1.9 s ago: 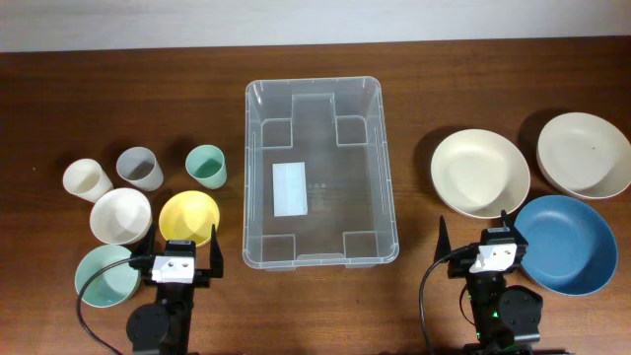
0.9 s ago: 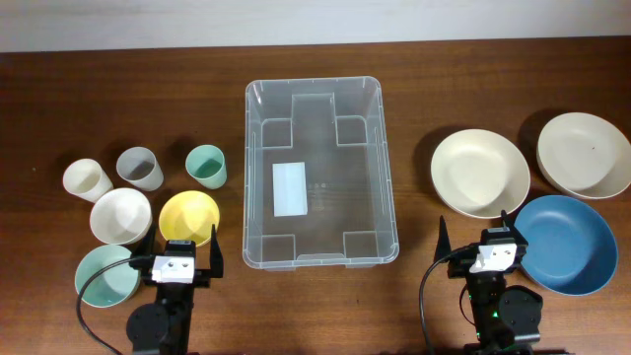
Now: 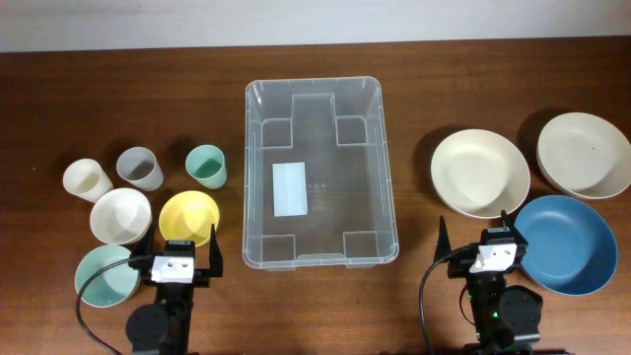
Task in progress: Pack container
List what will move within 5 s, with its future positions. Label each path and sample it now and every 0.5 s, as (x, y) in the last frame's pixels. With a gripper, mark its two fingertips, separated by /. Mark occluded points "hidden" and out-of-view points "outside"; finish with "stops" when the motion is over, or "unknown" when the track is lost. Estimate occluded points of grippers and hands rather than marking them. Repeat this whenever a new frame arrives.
robot's left gripper: (153, 224)/(210, 225) (153, 225)/(209, 226) (153, 226)/(210, 225) (141, 221)/(201, 219) (138, 193)/(198, 191) (148, 184)/(204, 182) stops
robot's right gripper: (442, 217)/(497, 213) (442, 217)/(497, 213) (444, 218)/(497, 217) (453, 205)/(508, 209) (492, 172)/(546, 190) (509, 163)/(558, 189) (521, 146)/(569, 171) (498, 162)/(542, 181) (489, 170)/(528, 187) (501, 178)/(516, 184) (501, 178)/(509, 182)

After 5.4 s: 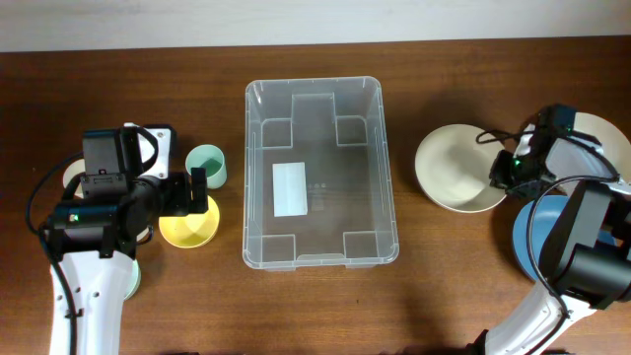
large cream bowl: (463, 169) (457, 161) (454, 147) (380, 142) (315, 142) (317, 158) (320, 158) stops
robot's right gripper: (492, 184)/(499, 187) (491, 181)/(491, 181) (494, 162)/(494, 162) (455, 112)/(455, 112) (356, 126)/(356, 126) (345, 137)/(361, 133) (452, 49)/(496, 47) (535, 131)/(572, 140) (523, 157)/(553, 166) (535, 156)/(541, 158) (539, 151)/(539, 151)

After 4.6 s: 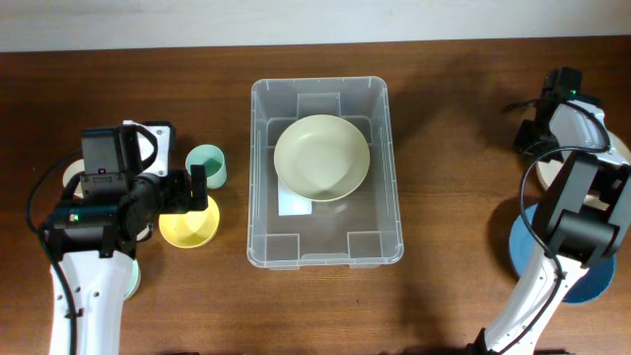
large beige bowl: (584, 167) (582, 163) (495, 159) (408, 156) (321, 153) stops
large blue bowl: (562, 252) (560, 256) (560, 256) (560, 256) (560, 256) (560, 256) (560, 256) (560, 256) (561, 258) (564, 264) (540, 174)
robot's right gripper: (537, 156)/(540, 157) (537, 139)/(537, 139) (408, 72)/(408, 72) (298, 153)/(298, 153) (298, 168)/(307, 154) (488, 92)/(536, 112) (540, 177)/(574, 217) (512, 208)/(542, 246) (519, 224)/(529, 236) (528, 230)/(528, 230) (481, 149)/(481, 149)

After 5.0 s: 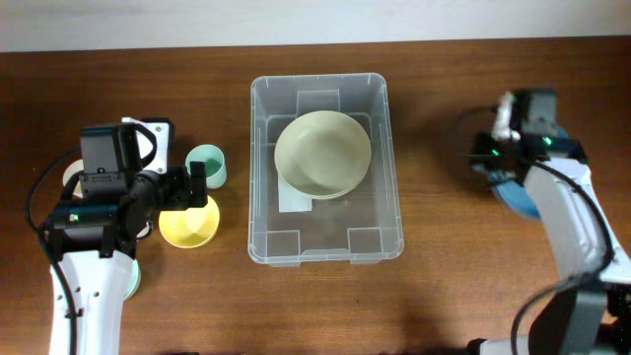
large blue bowl: (540, 174) (424, 75) (332, 105) (328, 141) (323, 152) stops
green cup: (206, 167) (206, 167) (206, 167) (206, 167) (206, 167) (206, 167) (206, 167) (210, 167) (214, 161) (231, 136) (314, 177)
robot's left gripper: (147, 175)/(204, 174) (147, 175)/(204, 174) (147, 175)/(204, 174) (147, 175)/(203, 174) (147, 175)/(204, 174) (147, 168)/(202, 167) (169, 160)/(214, 157) (184, 171)/(217, 169) (201, 168)/(201, 168) (211, 127)/(211, 127) (317, 165)/(318, 165)
robot's right gripper: (481, 149)/(481, 149) (376, 117)/(376, 117) (312, 157)/(312, 157) (312, 174)/(315, 163) (325, 141)/(351, 113) (454, 148)/(510, 161) (460, 164)/(516, 181) (460, 164)/(516, 181) (461, 165)/(518, 181) (506, 179)/(558, 209) (503, 218)/(550, 252)

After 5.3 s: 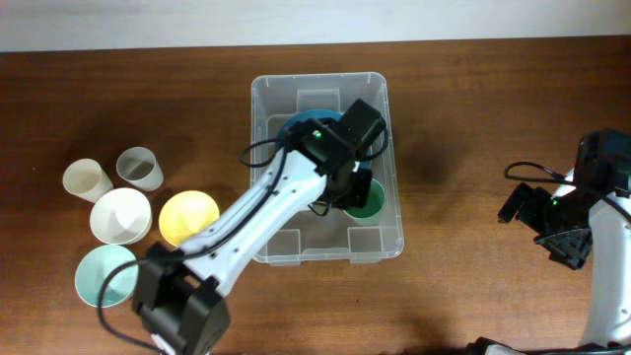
green cup: (364, 201) (370, 232) stops
grey cup: (140, 169) (140, 169) (140, 169) (140, 169) (140, 169) (140, 169) hidden hidden hidden (362, 229) (366, 231)
robot's left gripper: (346, 198)/(347, 198) (349, 222)/(355, 223) (320, 188)/(352, 194) (121, 138)/(170, 119) (137, 170)/(175, 157) (162, 158)/(163, 158) (199, 99)/(199, 99) (346, 163)/(347, 163) (382, 229)/(382, 229) (380, 235)/(381, 236) (347, 210)/(386, 231)

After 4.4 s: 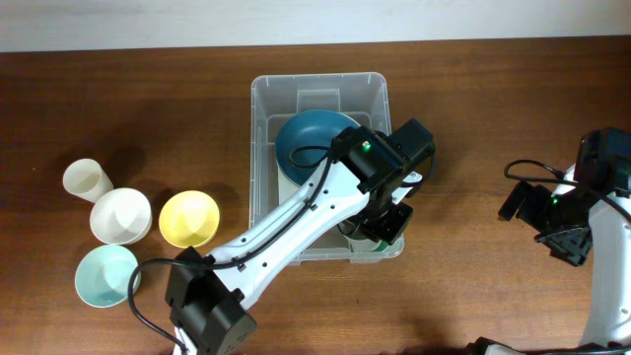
cream cup: (88, 180) (88, 180) (88, 180) (88, 180) (99, 165) (119, 139) (138, 113) hidden (359, 217) (368, 227) (369, 229)
robot's left gripper: (380, 235)/(381, 236) (359, 222)/(397, 244) (176, 140)/(225, 134) (75, 175)/(116, 152) (98, 179)/(116, 168) (105, 169)/(105, 169) (164, 102)/(164, 102) (355, 182)/(355, 182) (385, 231)/(385, 231) (372, 222)/(401, 239) (189, 143)/(228, 139)

